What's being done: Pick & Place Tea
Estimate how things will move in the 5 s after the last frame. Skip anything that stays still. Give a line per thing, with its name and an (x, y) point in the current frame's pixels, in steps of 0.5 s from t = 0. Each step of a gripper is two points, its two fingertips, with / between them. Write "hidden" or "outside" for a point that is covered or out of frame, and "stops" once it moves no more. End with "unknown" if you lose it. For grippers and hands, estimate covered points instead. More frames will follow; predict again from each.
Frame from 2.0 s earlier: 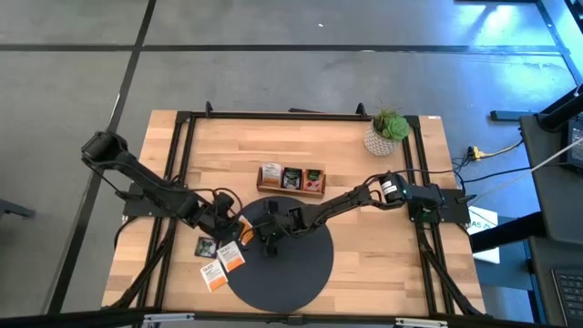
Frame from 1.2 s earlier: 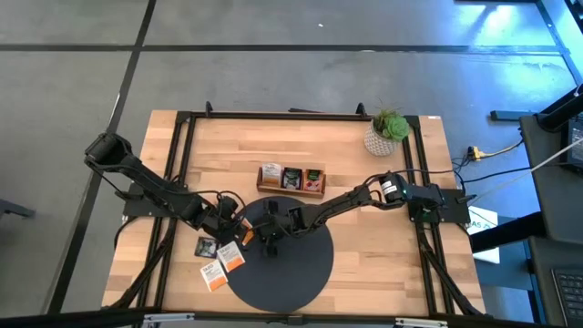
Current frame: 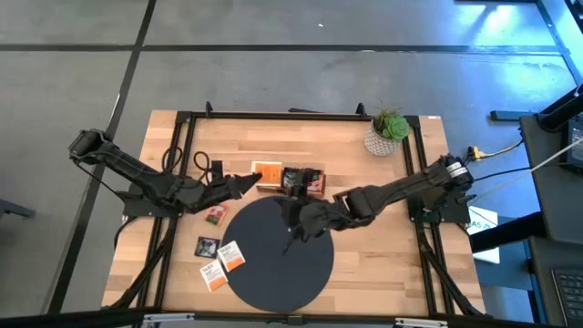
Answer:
white and orange tea packet: (267, 173) (267, 172) (268, 170) (266, 169) (268, 169) (278, 187) (300, 191) (287, 200) (281, 198) (281, 195) (278, 192)
robot's left gripper: (262, 175)/(262, 175) (263, 172)/(263, 172) (263, 171)/(263, 171) (262, 169)/(262, 169) (261, 167)/(261, 166) (255, 160)/(255, 160) (263, 196)/(263, 196) (266, 200)/(265, 205) (268, 194)/(266, 206) (270, 188)/(269, 196) (271, 186)/(271, 186)
robot's right gripper: (275, 198)/(276, 190) (274, 194)/(275, 186) (269, 186)/(270, 179) (269, 178)/(269, 176) (272, 179)/(272, 178) (284, 189)/(284, 189) (307, 193)/(307, 193) (300, 203)/(300, 203) (293, 201)/(293, 201) (291, 198)/(291, 198) (291, 196)/(291, 193)

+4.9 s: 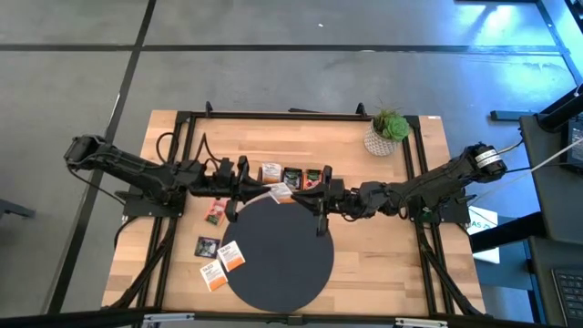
white and orange tea packet: (281, 193) (270, 188) (270, 176) stops
robot's left gripper: (271, 188)/(271, 188) (263, 182)/(263, 182) (268, 171)/(268, 171) (268, 169)/(268, 170) (271, 156)/(273, 160) (260, 193)/(259, 199) (237, 243)/(237, 248) (230, 265)/(231, 270) (231, 263)/(232, 268) (233, 259)/(234, 264) (236, 255)/(237, 260)
robot's right gripper: (291, 196)/(291, 194) (307, 191)/(310, 180) (304, 190)/(308, 179) (304, 190)/(308, 179) (304, 190)/(308, 179) (304, 193)/(307, 182) (276, 222)/(275, 210) (250, 239)/(250, 229) (238, 251)/(239, 242) (237, 253)/(242, 243) (242, 254)/(249, 244)

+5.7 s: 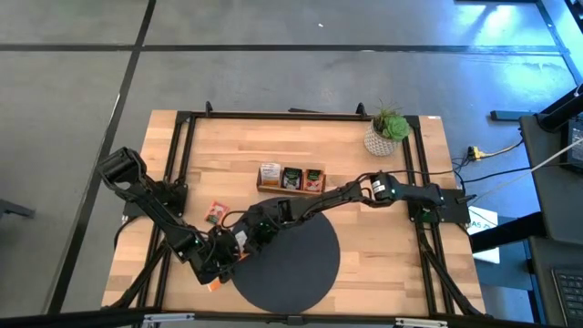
white and orange tea packet: (238, 247) (238, 247) (247, 228) (262, 218) (276, 221) (283, 223) (278, 221) (276, 220) (276, 218) (277, 218) (275, 209)
robot's left gripper: (240, 253)/(241, 258) (239, 253)/(241, 258) (244, 245)/(245, 250) (246, 219)/(247, 224) (262, 216)/(262, 224) (263, 211)/(263, 219) (265, 212)/(265, 220) (268, 206)/(268, 213) (271, 211)/(271, 218) (272, 215)/(272, 219) (273, 212)/(273, 212)
robot's right gripper: (244, 253)/(248, 247) (245, 246)/(246, 246) (245, 235)/(245, 235) (287, 208)/(287, 208) (290, 217)/(290, 217) (293, 225)/(293, 225) (286, 217)/(286, 217) (286, 219)/(286, 218) (285, 217)/(285, 217) (285, 218)/(285, 218) (297, 217)/(297, 211)

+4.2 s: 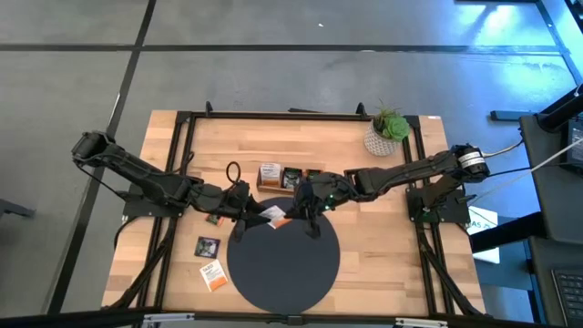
white and orange tea packet: (276, 217) (277, 220) (273, 202) (271, 189) (270, 176) stops
robot's left gripper: (272, 214)/(271, 220) (272, 217)/(272, 217) (270, 200)/(270, 200) (269, 176)/(269, 176) (269, 167)/(269, 167) (271, 171)/(271, 173) (264, 171)/(264, 176) (232, 238)/(234, 243) (213, 275)/(216, 280) (210, 280)/(212, 285) (215, 277)/(216, 283)
robot's right gripper: (284, 217)/(284, 217) (285, 218)/(285, 218) (306, 204)/(308, 195) (304, 202)/(307, 193) (304, 202)/(308, 193) (304, 201)/(308, 192) (303, 201)/(306, 192) (281, 207)/(282, 197) (262, 248)/(260, 238) (231, 260)/(231, 251) (225, 275)/(229, 269)

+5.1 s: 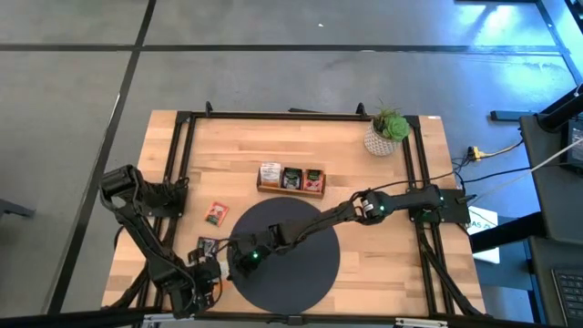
white and orange tea packet: (220, 276) (228, 274) (229, 274) (229, 274) (231, 273) (231, 272) (230, 273) (236, 254) (249, 221) (262, 188) (267, 177)
robot's left gripper: (216, 276)/(218, 282) (225, 275)/(227, 281) (225, 276)/(226, 281) (225, 276)/(226, 282) (226, 275)/(227, 281) (229, 273)/(230, 278) (228, 274)/(230, 279) (223, 262)/(224, 268) (231, 237)/(232, 243) (234, 213)/(236, 218) (235, 193)/(238, 198)
robot's right gripper: (227, 278)/(231, 273) (231, 274)/(237, 269) (231, 271)/(237, 266) (231, 266)/(237, 261) (233, 267)/(240, 262) (234, 272)/(240, 267) (237, 269)/(237, 269) (224, 256)/(224, 256) (260, 208)/(260, 208) (273, 186)/(273, 186) (266, 177)/(266, 177)

